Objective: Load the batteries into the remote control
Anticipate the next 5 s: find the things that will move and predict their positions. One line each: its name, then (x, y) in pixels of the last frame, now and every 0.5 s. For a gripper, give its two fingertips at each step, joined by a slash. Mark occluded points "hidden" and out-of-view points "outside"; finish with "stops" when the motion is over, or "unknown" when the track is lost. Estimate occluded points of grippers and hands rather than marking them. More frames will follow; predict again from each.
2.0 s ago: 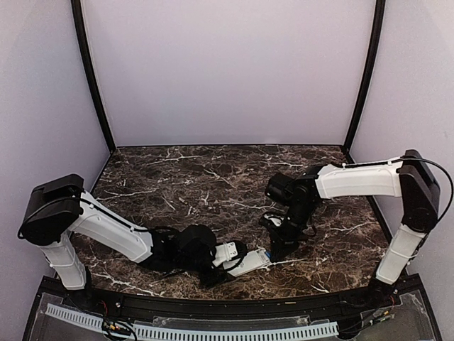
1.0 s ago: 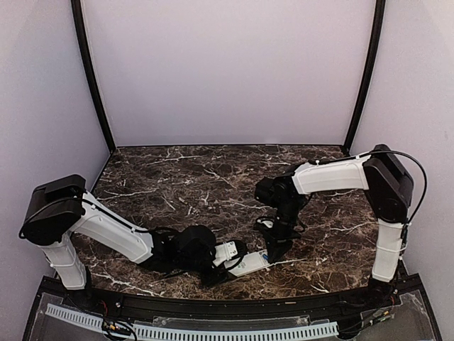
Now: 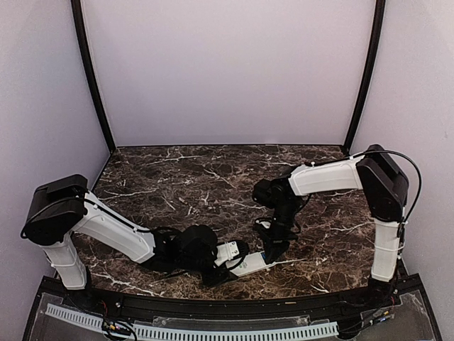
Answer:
robot's right gripper: (268, 262)/(269, 262) (266, 262)/(269, 262) (263, 259)/(267, 259) (263, 253)/(269, 252) (267, 259)/(271, 259) (268, 263)/(271, 263) (268, 264)/(270, 263) (267, 263)/(269, 263) (270, 263)/(270, 263) (263, 257)/(267, 257) (263, 260)/(268, 259)

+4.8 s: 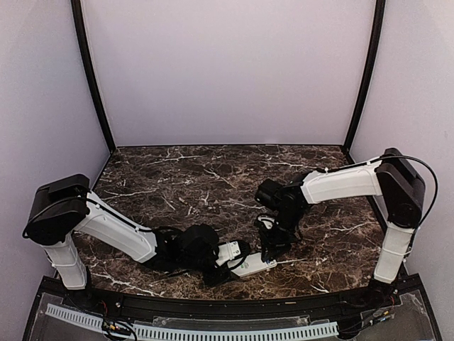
blue battery: (267, 258) (267, 258) hidden (300, 259) (300, 259) (300, 259) (292, 257) (272, 254) (269, 256) stops
robot's right gripper: (263, 260)/(269, 259) (265, 259)/(266, 259) (276, 249)/(278, 249) (299, 257)/(300, 257) (295, 259)/(302, 258) (299, 261)/(301, 261) (294, 262)/(296, 262) (274, 261)/(275, 261) (274, 264)/(276, 264) (273, 263)/(274, 263) (269, 262)/(270, 261)

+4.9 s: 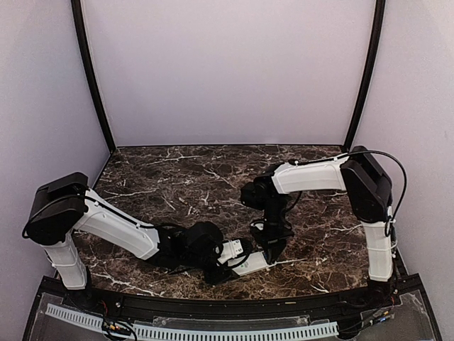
robot's right gripper: (270, 262)/(272, 262) (269, 262)/(270, 261) (268, 262)/(272, 261) (266, 262)/(272, 260) (261, 258)/(269, 256) (270, 255)/(276, 254) (270, 266)/(273, 267) (269, 267)/(269, 267) (269, 268)/(269, 268) (269, 270)/(269, 270) (272, 271)/(272, 271)

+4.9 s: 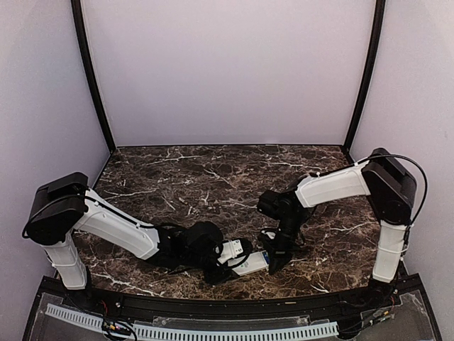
robot's left gripper: (232, 260)/(236, 276) (232, 260)/(237, 276) (232, 260)/(237, 276) (232, 260)/(236, 276) (232, 260)/(236, 276) (224, 254)/(232, 281) (197, 184)/(217, 199) (159, 192)/(182, 189) (161, 203)/(183, 196) (166, 207)/(186, 201) (172, 206)/(181, 203)
robot's right gripper: (272, 272)/(272, 272) (270, 258)/(270, 258) (266, 250)/(268, 250) (268, 256)/(269, 256) (268, 256)/(269, 256) (272, 246)/(273, 246) (271, 229)/(274, 229) (253, 211)/(258, 210) (255, 223)/(260, 222) stops

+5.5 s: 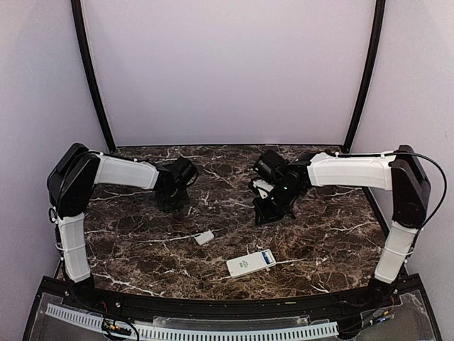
copper and grey battery: hidden (201, 158) (228, 169) (239, 177) (238, 191) (242, 195) (242, 195) (242, 195) (240, 194) (239, 196) (247, 209)
robot's left gripper: (175, 205)/(177, 205) (198, 167)/(200, 167) (229, 169)/(230, 171) (238, 176)/(240, 179) (238, 192)/(240, 194) (241, 195)/(243, 197) (241, 196)/(243, 197) (241, 197)/(243, 198) (240, 196)/(242, 197) (238, 196)/(240, 197) (229, 202)/(248, 227)
robot's right gripper: (256, 223)/(261, 222) (264, 178)/(269, 177) (263, 142)/(267, 141) (253, 156)/(258, 153) (250, 182)/(258, 179) (243, 195)/(249, 194) (240, 195)/(245, 194) (241, 190)/(246, 189) (238, 191)/(241, 191) (237, 191)/(238, 191) (253, 201)/(255, 201)

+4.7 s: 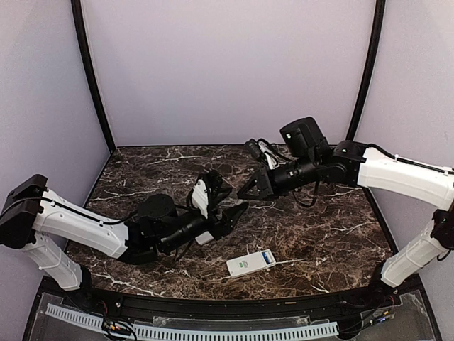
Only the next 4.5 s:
copper and grey battery: (239, 197) (252, 217) (265, 237) (269, 249) (269, 253) (269, 255) stops
robot's left gripper: (232, 190)/(247, 205) (230, 223)/(246, 252) (228, 255)/(236, 284) (234, 258)/(241, 282) (236, 259)/(243, 280) (238, 258)/(245, 278) stops
robot's right gripper: (239, 195)/(241, 195) (259, 218)/(260, 218) (264, 236)/(265, 236) (266, 245)/(267, 244) (265, 248)/(266, 248) (264, 251)/(267, 249) (265, 251)/(271, 247) (262, 247)/(267, 244) (266, 245)/(268, 244) (266, 246)/(268, 245)

